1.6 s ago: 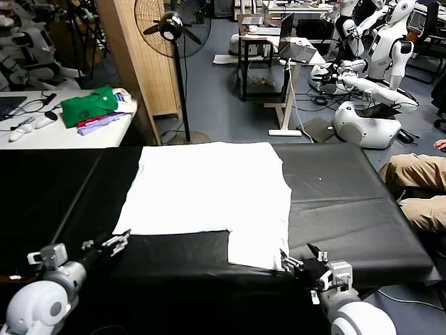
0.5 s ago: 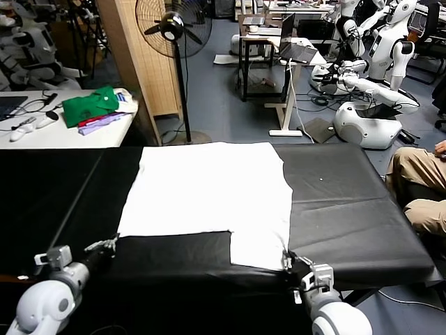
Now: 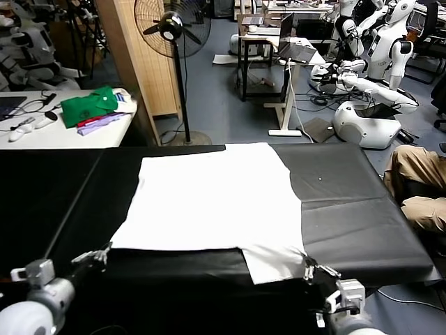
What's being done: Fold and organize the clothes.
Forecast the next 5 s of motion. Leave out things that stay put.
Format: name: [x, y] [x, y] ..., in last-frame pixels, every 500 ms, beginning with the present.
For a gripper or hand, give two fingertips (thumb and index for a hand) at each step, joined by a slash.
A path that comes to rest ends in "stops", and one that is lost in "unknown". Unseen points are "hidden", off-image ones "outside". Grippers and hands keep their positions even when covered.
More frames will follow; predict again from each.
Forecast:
white T-shirt: [218, 207] [214, 199] [211, 193] [211, 193] [211, 193] [209, 195] [207, 197] [206, 198] [206, 202] [205, 210] [204, 222]
person's hand: outside outside outside [427, 162]/[431, 170] [432, 166]/[438, 174] stops
robot's left gripper: [112, 244]/[114, 244] [100, 216]/[103, 216] [114, 203]/[116, 203] [103, 209]/[128, 206] [111, 226]/[134, 223] [119, 229]/[121, 228] [115, 234]/[117, 234] [117, 237]/[119, 237] [116, 238]/[118, 238] [105, 245]/[107, 245] [93, 260]/[107, 262]
robot's right gripper: [303, 253]/[300, 253] [286, 202]/[284, 203] [281, 195]/[278, 196] [296, 208]/[271, 215] [289, 222]/[274, 227] [285, 230]/[283, 230] [289, 236]/[286, 237] [295, 232]/[272, 238] [286, 236]/[284, 237] [296, 259]/[294, 259] [301, 266]/[287, 270]

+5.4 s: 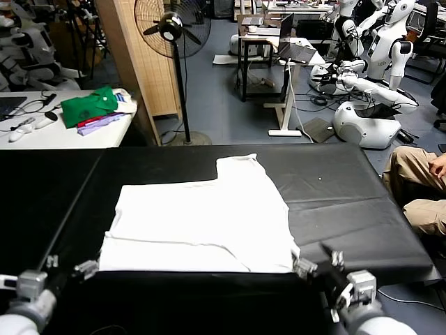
white T-shirt: [204, 223] [203, 223] [203, 223] [202, 222] [202, 222] [201, 223] [198, 230] [194, 237] stops
robot's left gripper: [71, 250]/[104, 253] [85, 210]/[116, 214] [114, 174]/[138, 173] [109, 184]/[133, 183] [122, 188]/[129, 188] [122, 183]/[124, 183] [107, 183]/[109, 183] [103, 208]/[105, 209] [98, 225]/[108, 227] [88, 218]/[117, 220] [101, 215]/[126, 213]
robot's right gripper: [315, 241]/[285, 248] [311, 194]/[284, 199] [288, 166]/[266, 169] [269, 164]/[249, 166] [262, 166]/[249, 168] [261, 158]/[259, 158] [277, 183]/[275, 184] [275, 213]/[273, 214] [278, 224]/[270, 227] [295, 199]/[271, 205] [282, 203]/[261, 205]

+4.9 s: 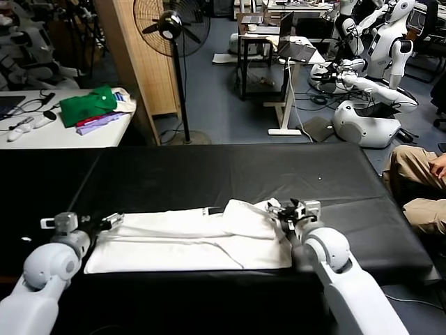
white T-shirt: [192, 239] [190, 235] [188, 233] [187, 234] [189, 234] [164, 232] [164, 230] [183, 230] stops
robot's left gripper: [101, 213]/[126, 211] [111, 217]/[114, 217] [110, 207]/[116, 207] [94, 212]/[121, 210] [101, 233]/[117, 231] [83, 221]/[86, 221] [108, 213]/[111, 213] [199, 211]/[202, 211] [213, 216]/[226, 216] [159, 202]/[185, 203] [129, 220]/[152, 214]
robot's right gripper: [286, 202]/[263, 204] [272, 202]/[269, 203] [276, 207]/[268, 208] [290, 205]/[264, 208] [287, 204]/[262, 207] [291, 201]/[265, 204] [293, 206]/[267, 208] [297, 209]/[271, 211] [285, 206]/[259, 209] [244, 206]/[220, 217] [245, 194]/[220, 202]

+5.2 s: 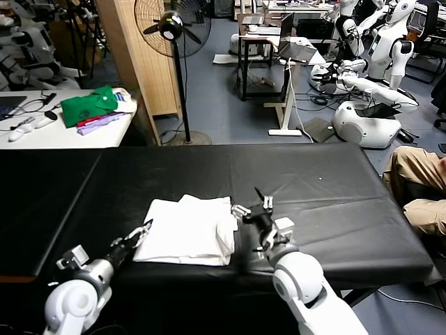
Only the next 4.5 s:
white T-shirt: [185, 231] [185, 231] [145, 220] [84, 205] [162, 229] [179, 236] [188, 231] [206, 222] [218, 215] [218, 215]
robot's left gripper: [134, 229]/[153, 220] [148, 230]/[155, 225] [111, 214]/[113, 214] [74, 184]/[78, 185] [179, 209]/[191, 214] [175, 200]/[204, 217] [163, 202]/[192, 217] [150, 210]/[179, 220] [128, 228]/[158, 233] [105, 274]/[137, 275]
robot's right gripper: [252, 190]/[226, 197] [260, 187]/[234, 193] [281, 197]/[254, 202] [282, 201]/[255, 206] [265, 209]/[240, 214] [232, 221]/[209, 223] [220, 215]/[215, 215] [252, 178]/[243, 186] [291, 202]/[265, 214] [319, 267]/[286, 269]

